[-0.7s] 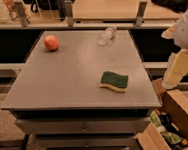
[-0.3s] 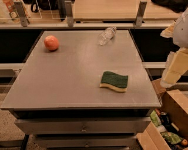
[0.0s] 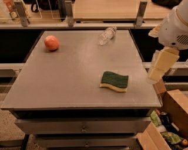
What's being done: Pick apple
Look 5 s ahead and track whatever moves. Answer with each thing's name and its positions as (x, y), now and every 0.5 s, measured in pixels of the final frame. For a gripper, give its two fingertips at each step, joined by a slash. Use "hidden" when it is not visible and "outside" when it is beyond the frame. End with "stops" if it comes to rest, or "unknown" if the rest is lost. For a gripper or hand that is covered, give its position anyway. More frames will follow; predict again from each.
robot gripper: (151, 81)/(150, 34) (130, 76)/(134, 35) (110, 72)/(122, 34) (103, 68)/(115, 32) (100, 67)/(113, 32) (97, 66)/(110, 32) (85, 62)/(98, 30) (74, 55)/(88, 27) (66, 50)/(79, 26) (58, 49)/(70, 27) (53, 50)/(64, 29)

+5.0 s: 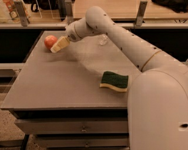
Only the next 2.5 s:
red apple: (52, 43) (52, 43) (51, 43) (50, 42) (47, 38) (45, 35)
robot gripper: (53, 50)/(64, 29) (49, 52)/(60, 32) (47, 51)/(54, 35) (45, 47)/(50, 36) (42, 43)/(47, 32) (40, 40)/(45, 30)

